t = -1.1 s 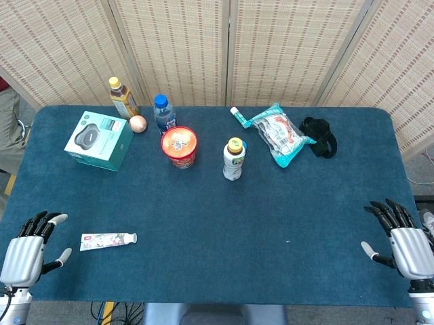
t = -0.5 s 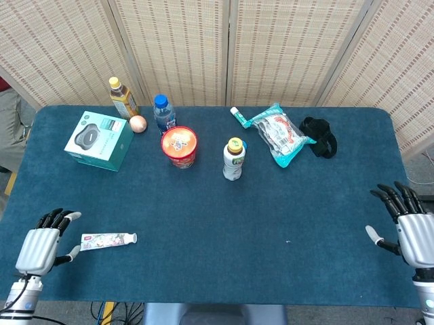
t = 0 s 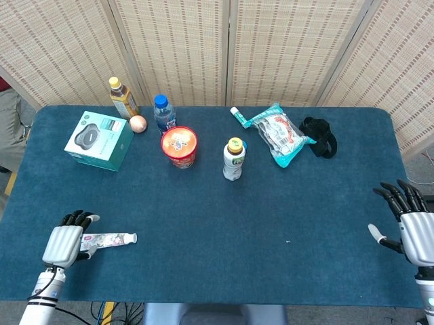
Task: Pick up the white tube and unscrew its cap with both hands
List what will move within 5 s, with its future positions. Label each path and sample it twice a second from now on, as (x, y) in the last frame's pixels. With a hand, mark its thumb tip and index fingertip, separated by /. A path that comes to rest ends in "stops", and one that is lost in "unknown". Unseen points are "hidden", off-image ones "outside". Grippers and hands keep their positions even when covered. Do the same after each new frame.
white toothpaste tube: (108, 240) (108, 240) (108, 239) (108, 240) (113, 235) (123, 228) (150, 225) (158, 216) (163, 212) stops
left robot hand: (96, 246)/(99, 217) (111, 249)/(115, 225) (113, 246)/(116, 226) (114, 245)/(116, 231) (117, 240)/(119, 227) (125, 233)/(128, 221) (151, 231)/(157, 219) (161, 221)/(165, 209) (166, 216)/(171, 204) stops
right robot hand: (370, 225)/(374, 190) (376, 230)/(382, 195) (381, 234)/(387, 198) (381, 235)/(387, 199) (376, 235)/(380, 199) (350, 235)/(347, 200) (284, 228)/(259, 212) (243, 234)/(214, 220) (217, 225)/(195, 214) (198, 215)/(186, 209) (189, 212)/(182, 209)

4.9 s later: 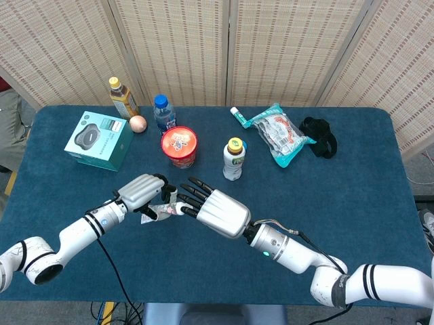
white toothpaste tube: (164, 211) (161, 213) (159, 212) (158, 211) (157, 210) (158, 211) (157, 212) (153, 215) (155, 211) (163, 213) (163, 213)
left robot hand: (169, 215)/(173, 202) (170, 215)/(174, 203) (169, 215)/(171, 202) (167, 213)/(168, 202) (167, 213)/(168, 202) (168, 214)/(168, 202) (167, 215)/(168, 203) (161, 216)/(164, 206) (156, 212)/(164, 202) (113, 208)/(124, 183) (54, 235)/(54, 206)
right robot hand: (189, 212)/(182, 209) (189, 211)/(184, 207) (191, 209)/(186, 205) (193, 208)/(192, 204) (193, 206)/(194, 203) (193, 202)/(196, 202) (201, 202)/(198, 199) (242, 202)/(219, 185) (276, 194)/(254, 175) (319, 188)/(299, 167) (372, 209)/(360, 189)

